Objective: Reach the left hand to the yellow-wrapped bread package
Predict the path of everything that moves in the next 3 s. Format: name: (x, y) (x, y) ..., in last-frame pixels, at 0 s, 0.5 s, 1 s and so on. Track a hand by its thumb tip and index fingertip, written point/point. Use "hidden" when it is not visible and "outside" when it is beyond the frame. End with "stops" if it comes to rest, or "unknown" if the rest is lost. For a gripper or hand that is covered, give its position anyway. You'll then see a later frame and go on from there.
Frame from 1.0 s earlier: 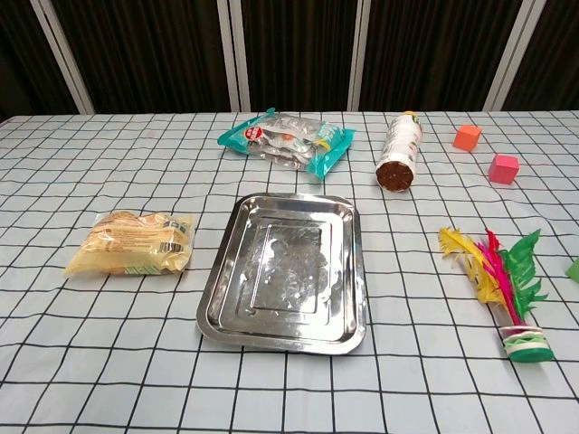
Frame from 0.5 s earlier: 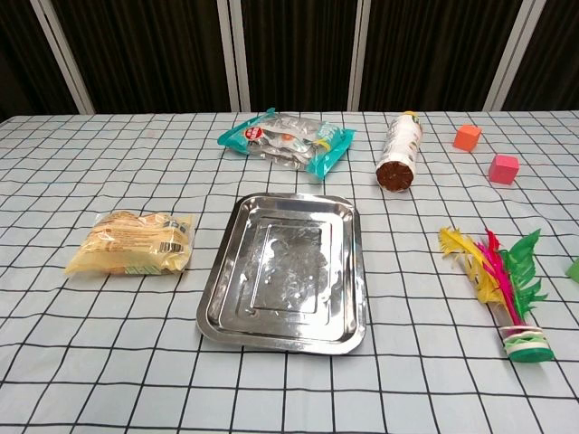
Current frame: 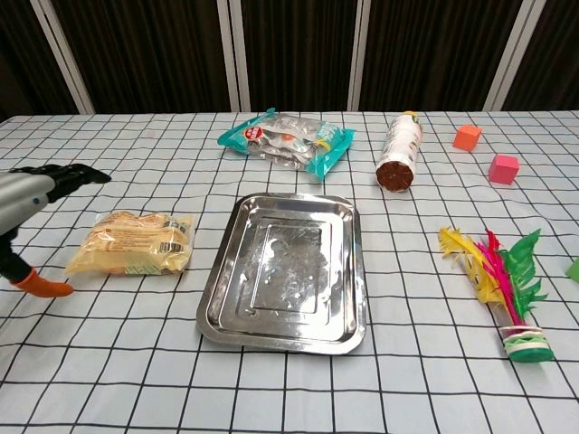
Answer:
yellow-wrapped bread package: (135, 244) (135, 244) (163, 226) (234, 210) (289, 233) (289, 241) (289, 241)
left robot hand: (71, 290)/(110, 179) (127, 277)/(157, 188) (160, 253)/(172, 195) (229, 234)/(247, 172) (282, 251)/(318, 171) (277, 260)/(329, 156) outside

